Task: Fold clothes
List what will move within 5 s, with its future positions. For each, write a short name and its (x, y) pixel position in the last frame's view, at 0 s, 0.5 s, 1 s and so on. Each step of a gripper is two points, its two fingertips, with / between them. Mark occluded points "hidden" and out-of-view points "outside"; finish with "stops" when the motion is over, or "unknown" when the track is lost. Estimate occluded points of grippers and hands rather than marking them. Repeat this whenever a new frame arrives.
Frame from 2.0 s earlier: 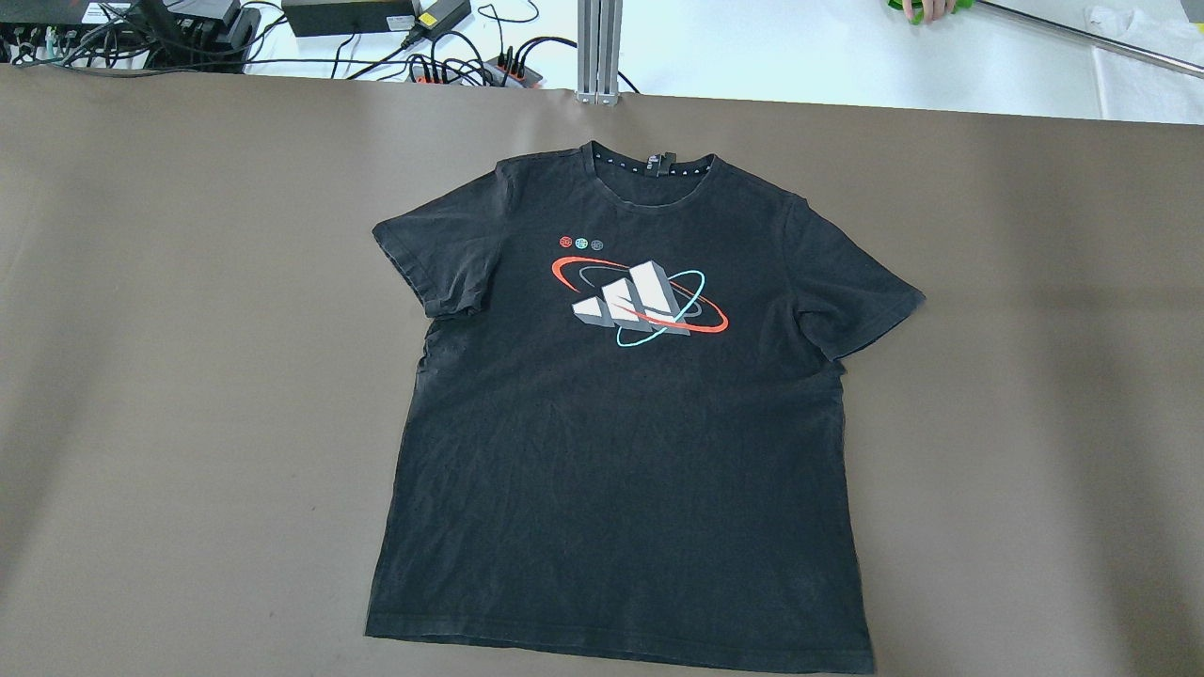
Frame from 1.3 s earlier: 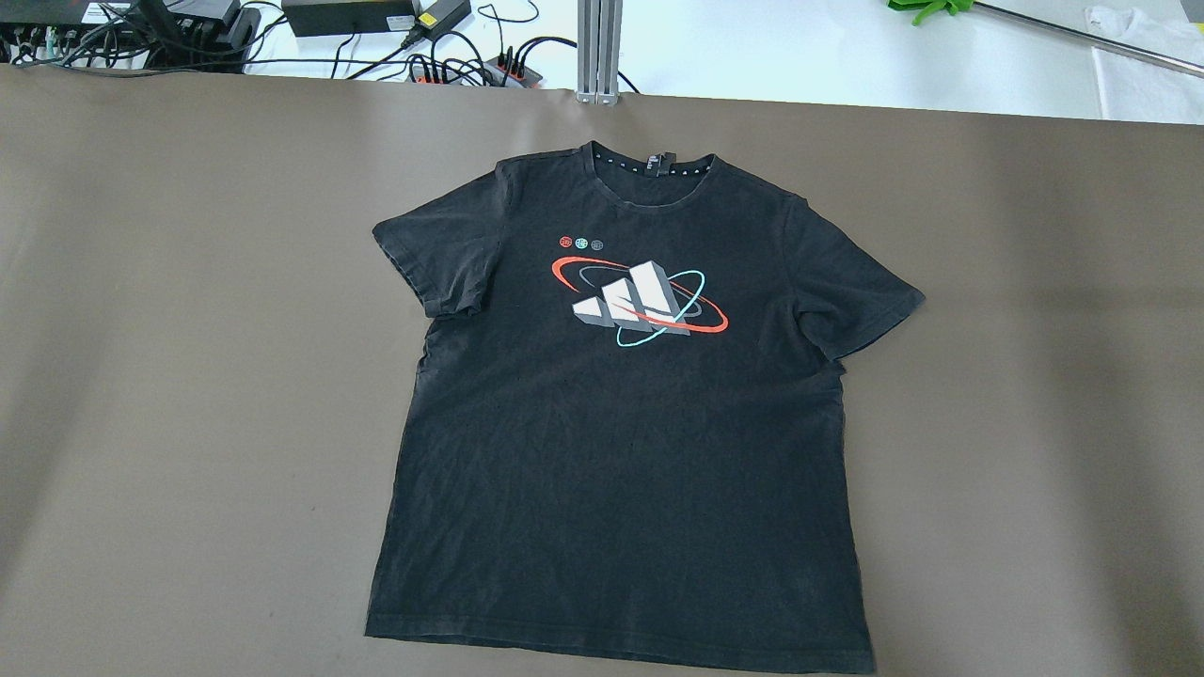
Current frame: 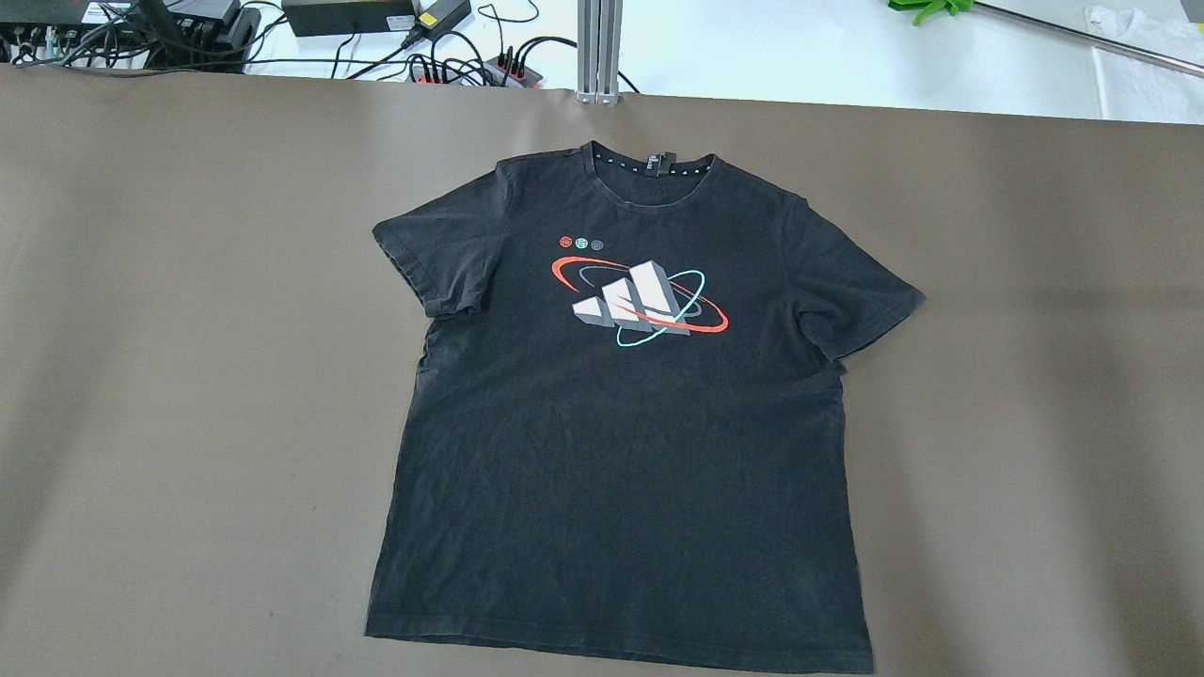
robot's left gripper: outside outside/(36, 133) (136, 139)/(203, 151) (231, 170)/(289, 175) (266, 152)/(324, 155) (279, 141)/(338, 144) (280, 142)/(338, 145) (281, 141)/(339, 144) (282, 141)/(340, 144) (286, 137)/(344, 140) (288, 134)/(346, 137)
robot's right gripper: outside outside (1105, 220)/(1177, 197) (978, 231)/(1040, 218) (913, 253)/(969, 244) (891, 277)/(945, 269) (892, 290)/(946, 281) (899, 298)/(952, 290) (904, 297)/(945, 292) (911, 292)/(920, 291) (898, 279)/(899, 279)

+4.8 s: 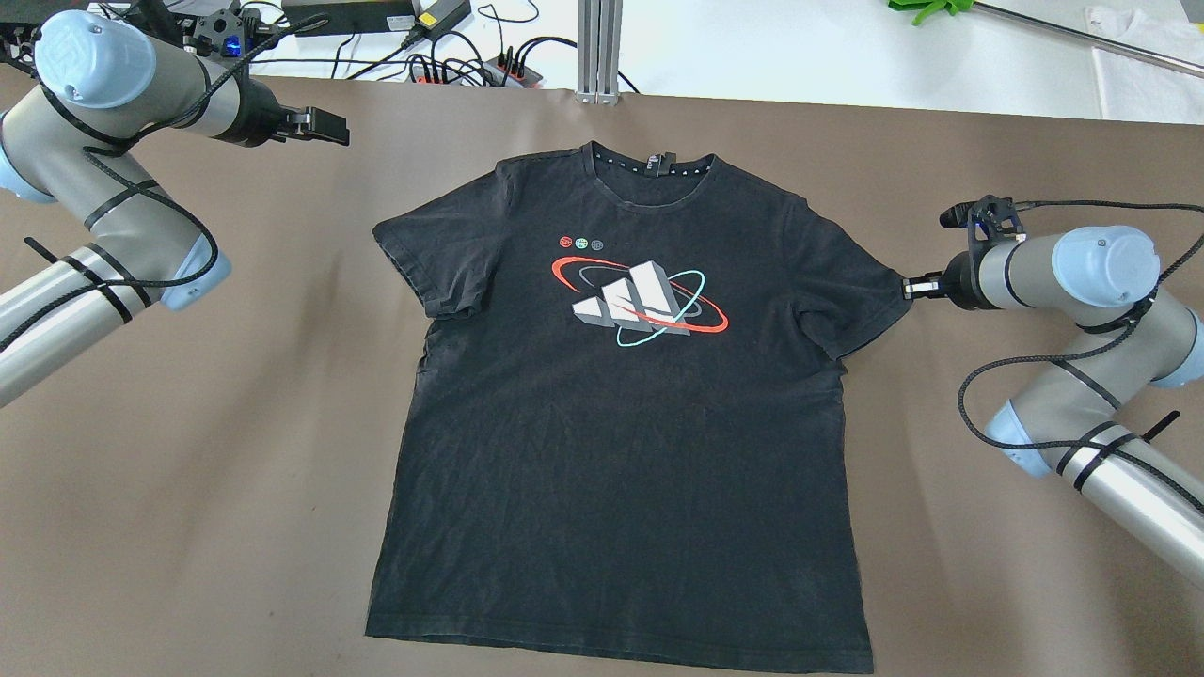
robot's left gripper: (288, 135)/(346, 138) (287, 133)/(345, 136) (286, 136)/(344, 139) (283, 135)/(342, 138) (289, 137)/(348, 141) (295, 137)/(355, 141) (306, 145)/(364, 148) (359, 204)/(415, 206) (357, 217)/(413, 223) stops
robot's right gripper: (908, 286)/(909, 286) (877, 261)/(878, 260) (813, 221)/(814, 221) (734, 214)/(735, 214) (701, 216)/(702, 216) (694, 218)/(718, 218) (693, 215)/(751, 216) (715, 222)/(773, 224) (724, 227)/(782, 229) stops

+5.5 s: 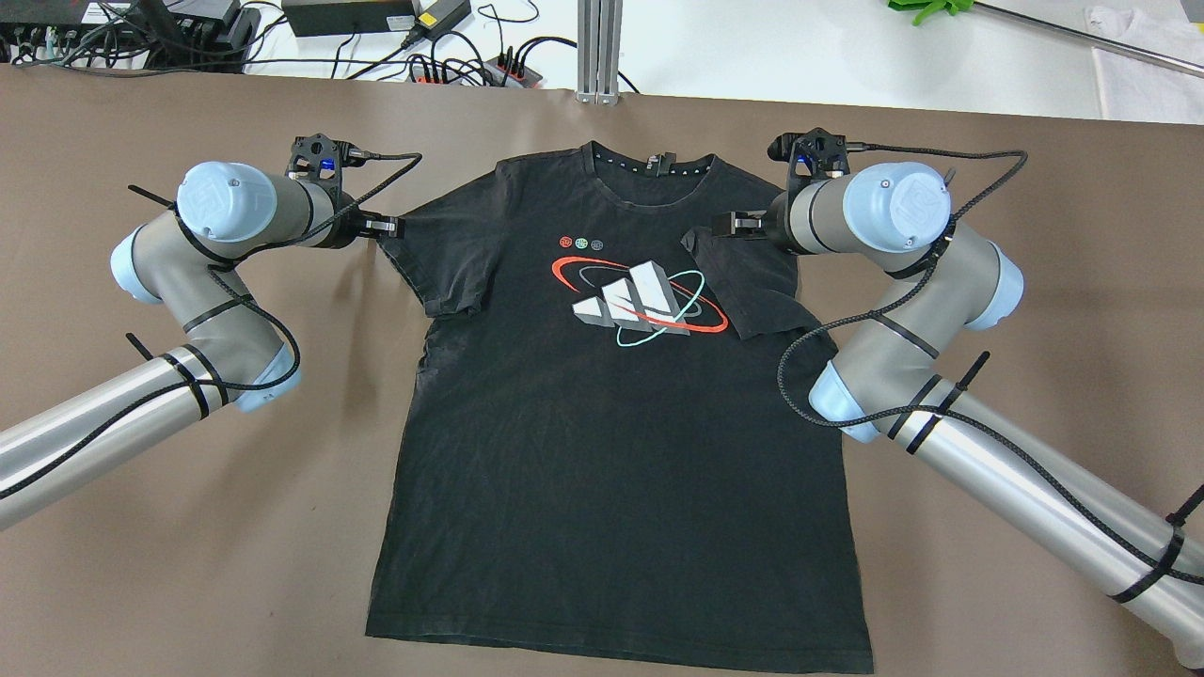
robot's left gripper: (371, 227)/(402, 231) (373, 230)/(402, 234) (376, 231)/(404, 235) (385, 231)/(401, 234) (407, 221)/(408, 221) (442, 200)/(443, 200) (545, 224)/(547, 224) (576, 257)/(577, 257) (597, 238)/(598, 238) (601, 229)/(603, 228) (583, 214)/(615, 209)
robot's right gripper: (723, 227)/(781, 228) (725, 228)/(782, 230) (726, 230)/(784, 231) (727, 230)/(785, 232) (729, 231)/(787, 233) (731, 233)/(789, 235) (739, 238)/(797, 239) (750, 246)/(808, 247) stops

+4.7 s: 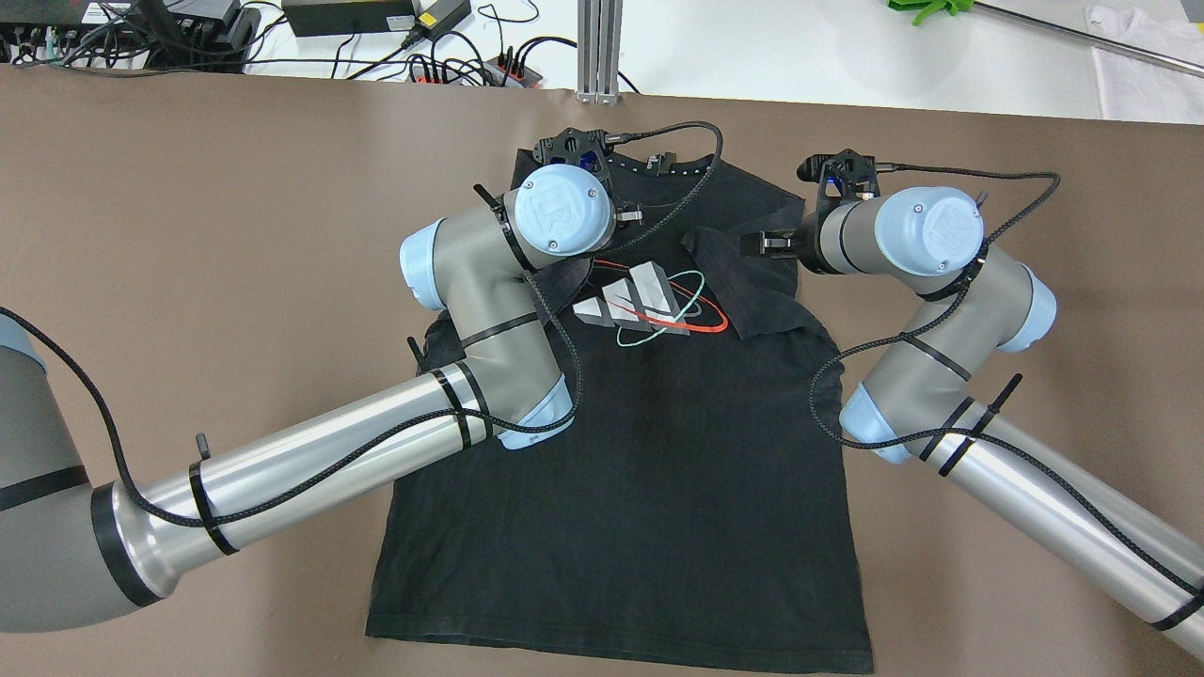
robot's left gripper: (598, 227)/(601, 226) (566, 197)/(617, 187) (514, 156)/(574, 147) (487, 163)/(545, 155) (491, 166)/(549, 158) (499, 175)/(552, 167) (518, 176)/(542, 173) (521, 160)/(522, 160) (506, 151)/(507, 151) (499, 150)/(509, 148) (480, 124)/(536, 114)

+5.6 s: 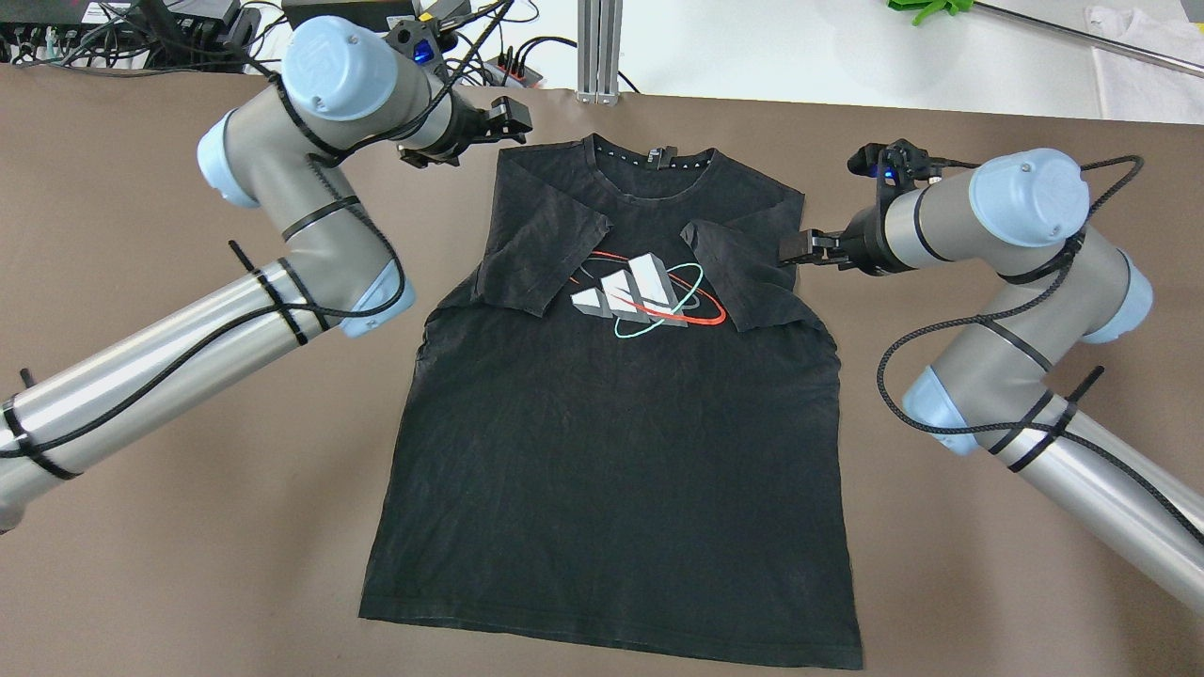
robot's left gripper: (459, 158)/(520, 138) (386, 240)/(447, 214) (399, 333)/(461, 307) (407, 361)/(473, 336) (412, 372)/(479, 348) (413, 375)/(480, 352) (413, 375)/(480, 352) (412, 375)/(479, 353) (410, 393)/(477, 371) (377, 470)/(445, 452) (350, 543)/(414, 531)
robot's right gripper: (780, 256)/(837, 260) (842, 332)/(901, 341) (858, 453)/(916, 469) (840, 558)/(896, 569) (826, 613)/(883, 619) (817, 634)/(874, 638) (816, 637)/(869, 641) (835, 641)/(837, 641) (829, 638)/(830, 638) (826, 625)/(828, 625) (820, 621)/(822, 621)

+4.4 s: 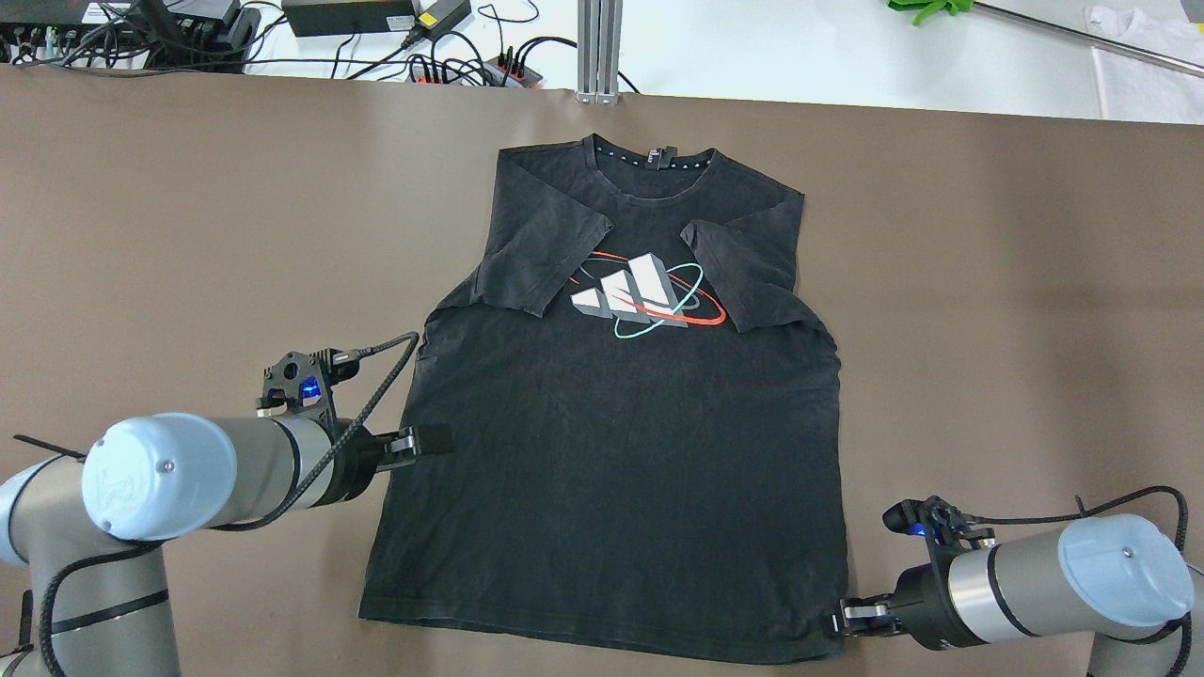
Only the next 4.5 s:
black printed t-shirt: (623, 414) (623, 414) (623, 414) (623, 414) (623, 414) (623, 414) (626, 426) (628, 472) (624, 450) (620, 427)
robot's left gripper: (382, 458)/(450, 439) (350, 532)/(414, 520) (358, 591)/(422, 582) (360, 598)/(423, 590) (375, 594)/(410, 589) (401, 594)/(404, 594) (416, 600)/(418, 599) (363, 652)/(365, 652) (365, 610)/(367, 610) (374, 474)/(376, 473)
robot's right gripper: (827, 627)/(828, 627) (822, 621)/(823, 621) (818, 620)/(819, 620) (818, 619)/(819, 619) (816, 618)/(817, 618) (815, 614)/(816, 614) (834, 600)/(835, 601) (908, 669)/(909, 670) (914, 615)/(915, 615) (878, 513)/(879, 514)

